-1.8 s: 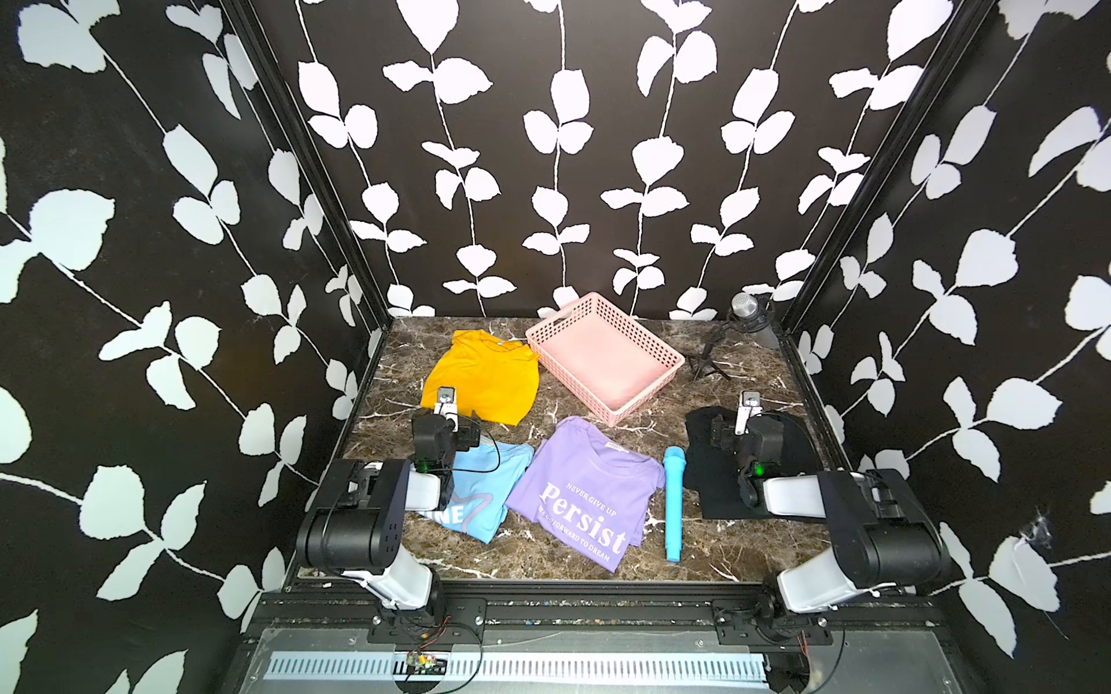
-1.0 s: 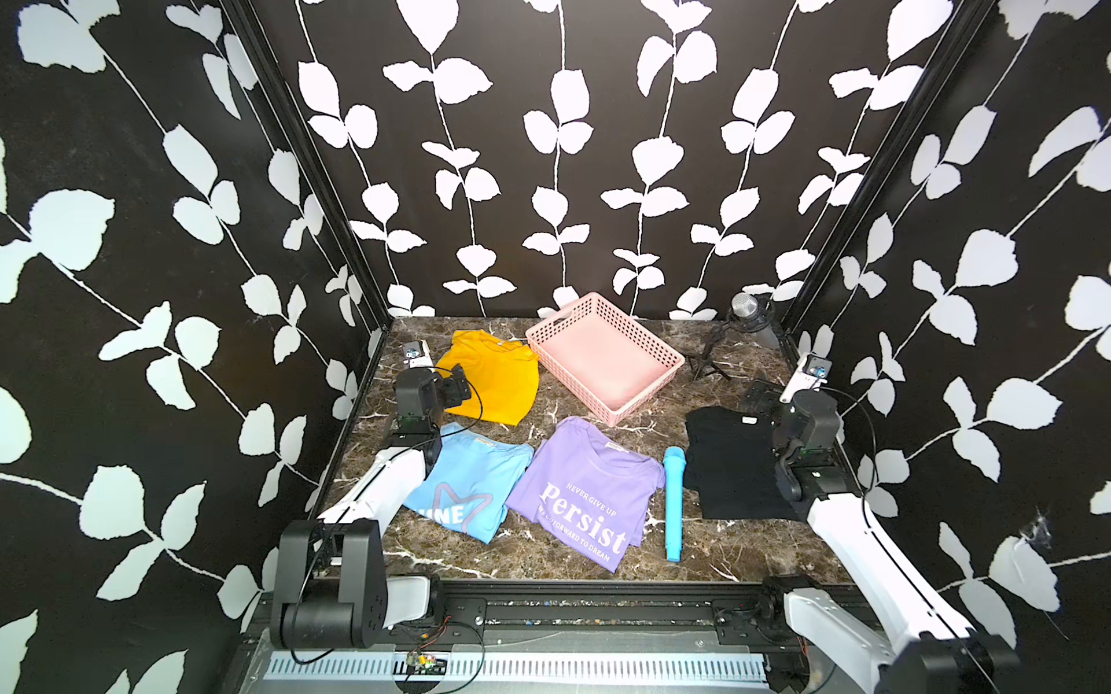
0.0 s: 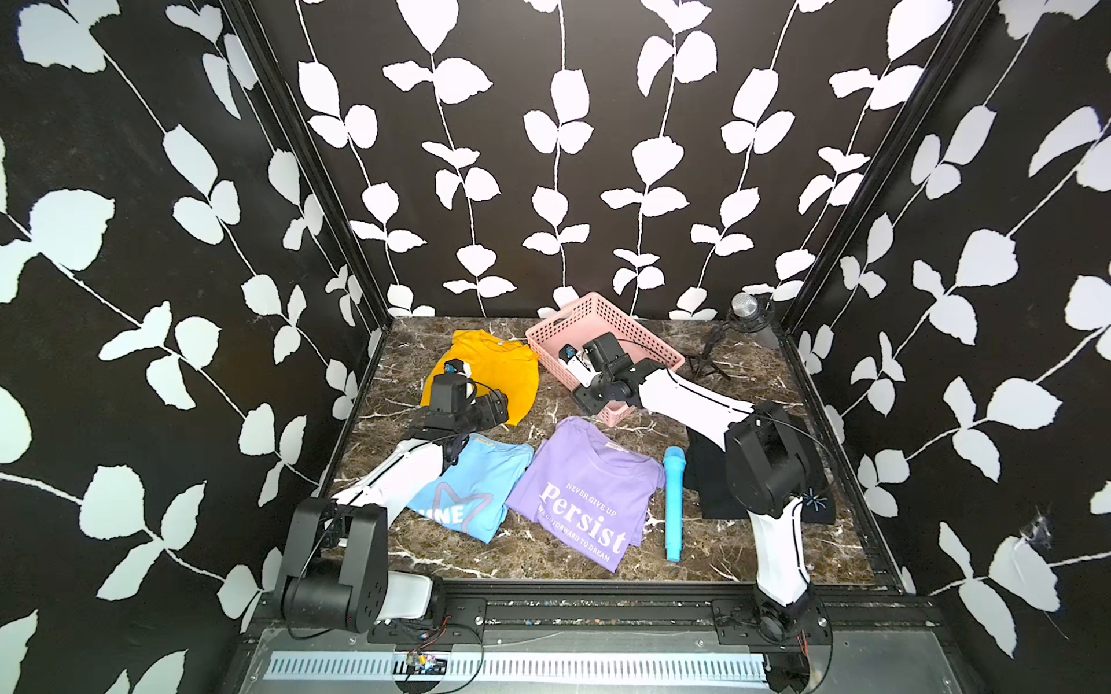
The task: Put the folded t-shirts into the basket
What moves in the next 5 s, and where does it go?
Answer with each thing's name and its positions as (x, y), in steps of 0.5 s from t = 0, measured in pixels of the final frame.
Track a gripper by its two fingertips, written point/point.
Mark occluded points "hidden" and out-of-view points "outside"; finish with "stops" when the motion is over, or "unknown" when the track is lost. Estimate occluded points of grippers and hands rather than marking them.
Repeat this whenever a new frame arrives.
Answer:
purple printed t-shirt: (585, 491) (585, 491) (585, 491) (585, 491) (585, 491) (585, 491) (585, 491) (585, 491) (584, 483) (585, 477) (592, 455)
robot's left gripper: (472, 408)/(505, 399) (473, 410)/(506, 402) (473, 415)/(507, 407) (474, 415)/(508, 408) (496, 420)/(532, 420) (523, 437)/(555, 443) (530, 436)/(560, 443) (542, 436)/(570, 442) (553, 440)/(569, 443) (561, 438)/(562, 438) (556, 416)/(557, 416)
robot's right gripper: (573, 400)/(591, 383) (592, 395)/(596, 389) (629, 392)/(631, 390) (632, 396)/(633, 395) (633, 411)/(639, 388) (621, 441)/(642, 428) (627, 479)/(655, 474) (626, 488)/(653, 485) (621, 465)/(637, 465) (620, 447)/(622, 447) (636, 427)/(637, 427)

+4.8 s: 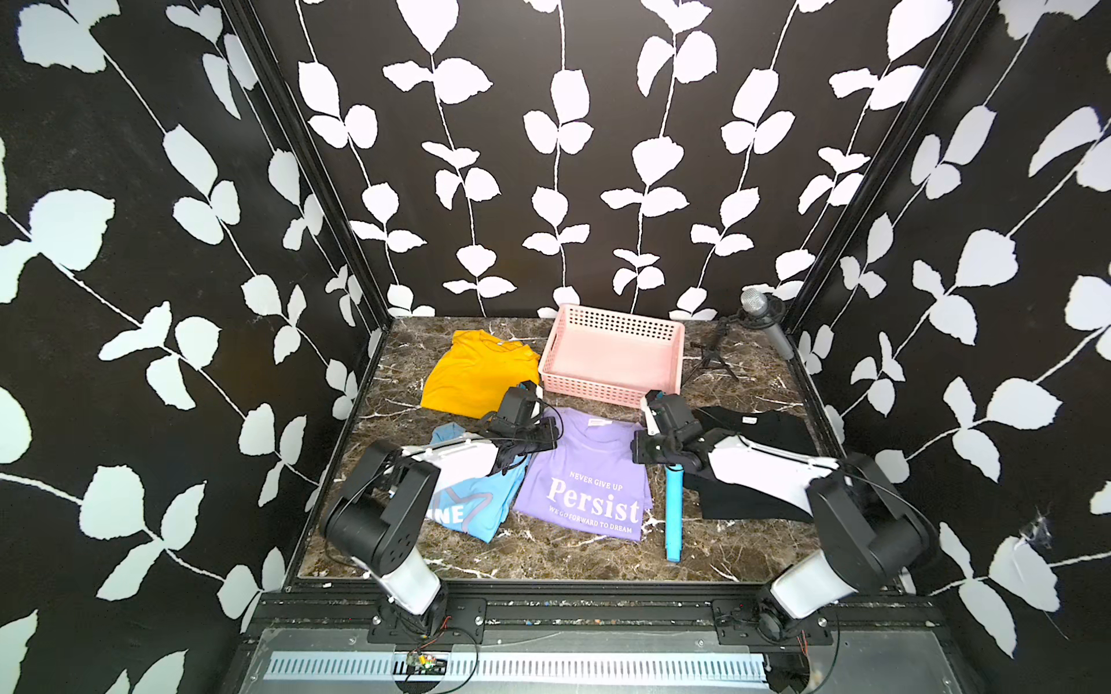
purple printed t-shirt: (588, 474) (597, 427) (603, 387) (608, 362) (608, 365) (609, 362) stops
robot's left gripper: (556, 432)/(557, 432) (556, 394)/(556, 394) (570, 334)/(570, 334) (577, 324)/(578, 324) (579, 335)/(579, 335) (580, 343)/(581, 343) (582, 339)/(582, 339) (577, 332)/(587, 334) (569, 337)/(587, 338) (525, 362)/(549, 365) (467, 377)/(497, 374)
robot's right gripper: (632, 445)/(634, 445) (641, 402)/(643, 402) (644, 352)/(645, 353) (649, 339)/(651, 340) (646, 345)/(647, 346) (648, 352)/(650, 352) (652, 348)/(653, 348) (647, 343)/(660, 343) (643, 347)/(666, 346) (597, 418)/(623, 413) (519, 461)/(547, 460)

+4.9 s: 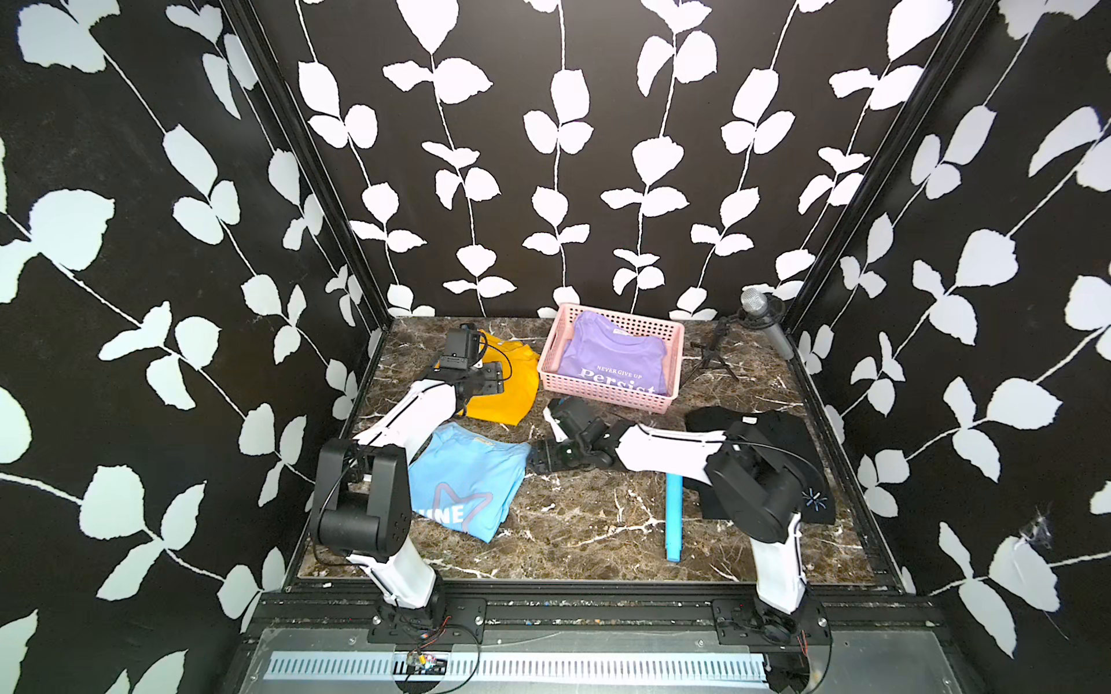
light blue t-shirt: (467, 482) (476, 481) (541, 472) (581, 467) (593, 473) (595, 474) (594, 472) (598, 464) (606, 414) (606, 367) (606, 362)
robot's left gripper: (468, 379)/(498, 376) (465, 373)/(496, 370) (478, 380)/(506, 375) (524, 444)/(550, 444) (539, 480)/(565, 482) (534, 449)/(561, 451) (555, 444)/(565, 444) (565, 438)/(566, 438) (571, 386)/(572, 386) (572, 333)/(573, 333) (576, 324)/(577, 324)
robot's right gripper: (528, 461)/(556, 459) (506, 461)/(526, 464) (563, 459)/(565, 459) (627, 440)/(644, 441) (625, 443)/(644, 444) (628, 446)/(648, 446) (623, 446)/(630, 447) (632, 437)/(634, 437) (644, 396)/(646, 396) (645, 346)/(647, 346) (640, 337)/(642, 338)

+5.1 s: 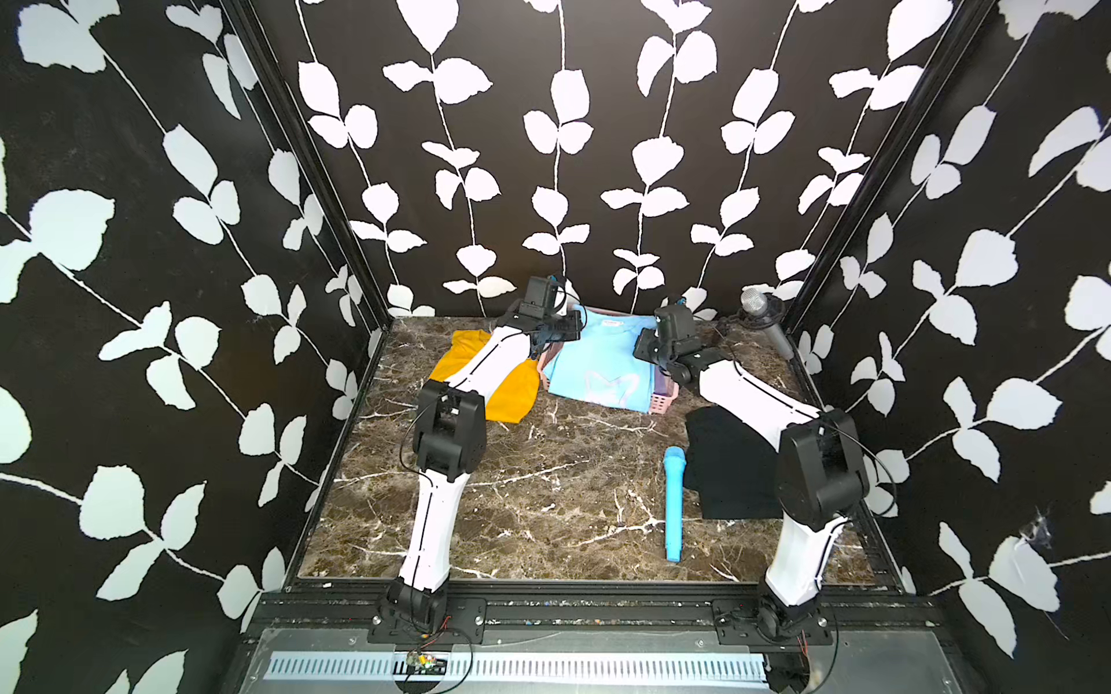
yellow t-shirt: (483, 378) (483, 378) (483, 378) (483, 378) (483, 378) (483, 378) (483, 378) (483, 378) (483, 380) (493, 400) (528, 446)
robot's left gripper: (578, 326)/(579, 326) (582, 333)/(583, 333) (585, 333)/(586, 333) (578, 331)/(587, 332) (565, 326)/(585, 328) (544, 341)/(569, 343) (528, 396)/(553, 397) (515, 403)/(541, 406) (513, 410)/(527, 413) (521, 433)/(523, 433) (590, 478)/(594, 479)
robot's right gripper: (642, 339)/(644, 340) (644, 340)/(646, 341) (648, 343)/(650, 344) (647, 337)/(659, 340) (640, 335)/(658, 337) (654, 377)/(678, 378) (678, 442)/(705, 442) (666, 443)/(691, 443) (658, 440)/(683, 441) (657, 437)/(682, 437) (669, 425)/(694, 428)

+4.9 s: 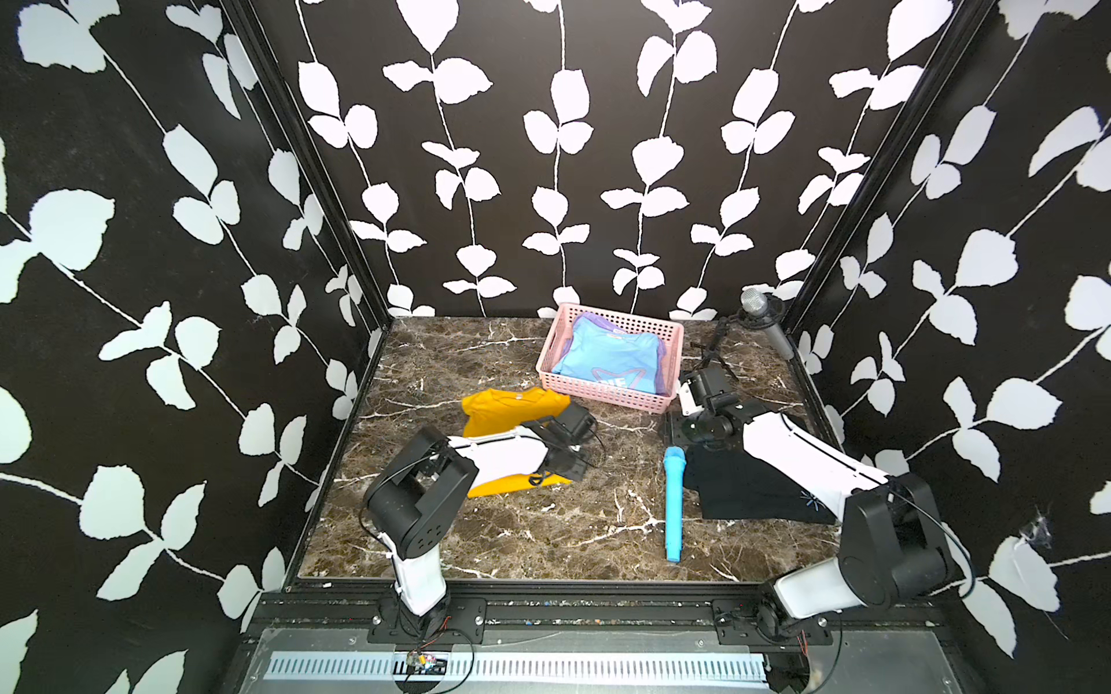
yellow t-shirt: (516, 442) (557, 453) (559, 455) (565, 464) (576, 482) (576, 482) (580, 484) (580, 486) (580, 486) (582, 482) (584, 457)
robot's left gripper: (572, 464)/(575, 466) (595, 473)/(616, 482) (518, 422)/(541, 422) (520, 447)/(541, 447) (521, 457)/(544, 458) (511, 436)/(534, 437) (510, 440)/(534, 446) (515, 442)/(540, 447) (520, 449)/(544, 450) (544, 446)/(545, 446) (547, 418)/(548, 418)
robot's right gripper: (660, 430)/(685, 432) (670, 424)/(695, 427) (610, 434)/(633, 432) (613, 456)/(626, 454) (623, 454)/(644, 452) (608, 435)/(623, 434) (624, 434)/(637, 431) (615, 430)/(635, 428) (603, 438)/(621, 437) (606, 441)/(608, 441) (617, 416)/(618, 416)

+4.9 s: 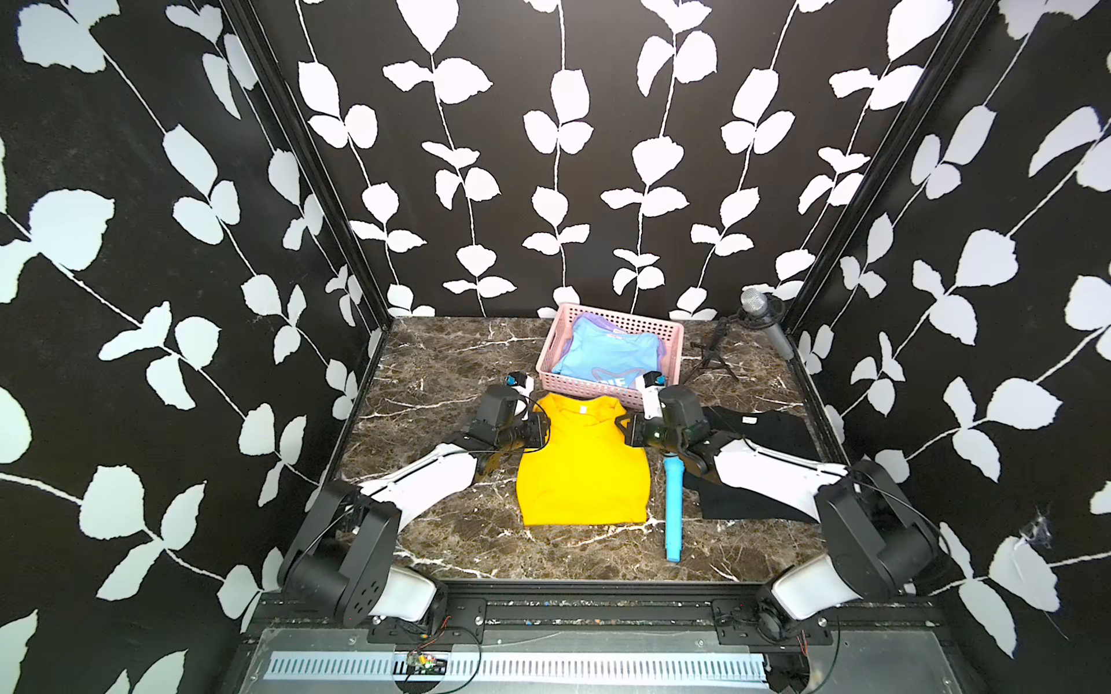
yellow t-shirt: (583, 465) (592, 404) (597, 359) stops
robot's left gripper: (547, 422)/(548, 422) (552, 372)/(554, 372) (563, 317)/(564, 317) (574, 315)/(575, 315) (576, 315)/(577, 316) (576, 325)/(577, 325) (561, 322)/(578, 325) (561, 331)/(582, 335) (566, 362)/(586, 367) stops
robot's right gripper: (615, 421)/(617, 421) (629, 376)/(630, 376) (639, 333)/(641, 333) (647, 325)/(648, 325) (648, 323)/(650, 324) (647, 330)/(649, 331) (656, 330)/(670, 333) (636, 337)/(648, 338) (635, 352)/(645, 353) (634, 357)/(646, 357) (621, 385)/(630, 385)

